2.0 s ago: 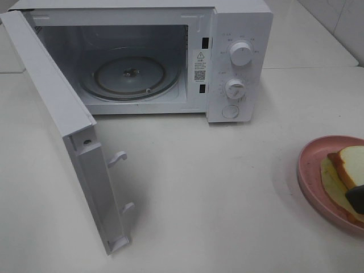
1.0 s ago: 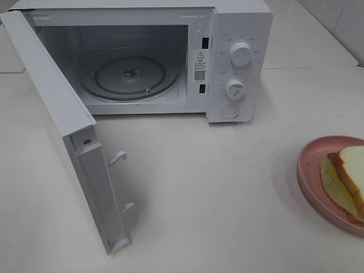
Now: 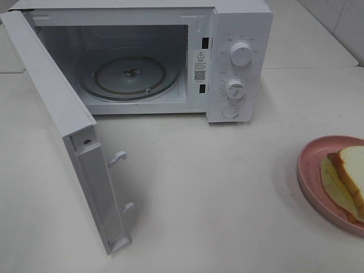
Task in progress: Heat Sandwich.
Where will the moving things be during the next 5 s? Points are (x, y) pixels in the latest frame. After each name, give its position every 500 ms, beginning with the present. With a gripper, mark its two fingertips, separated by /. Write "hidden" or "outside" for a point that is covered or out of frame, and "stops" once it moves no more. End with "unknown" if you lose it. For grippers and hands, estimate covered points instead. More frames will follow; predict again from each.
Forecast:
white microwave door: (67, 123) (67, 123) (67, 123) (67, 123) (67, 123) (67, 123) (67, 123) (67, 123) (67, 123) (83, 115) (108, 95)
left gripper: outside outside outside outside outside outside outside outside (18, 94)/(16, 137) (51, 99)/(58, 138) (95, 85)/(114, 116)

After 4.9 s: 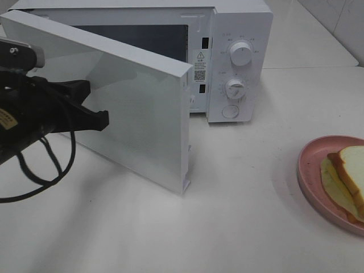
white microwave door: (107, 98) (116, 80) (117, 72) (117, 70) stops
left gripper: (89, 88)/(108, 119) (128, 69)/(153, 94) (148, 55)/(180, 74) (165, 57)/(199, 74) (177, 57)/(211, 74) (174, 62)/(207, 79) (175, 88)/(197, 104) (166, 115)/(171, 124) (98, 110)/(101, 119) outside outside

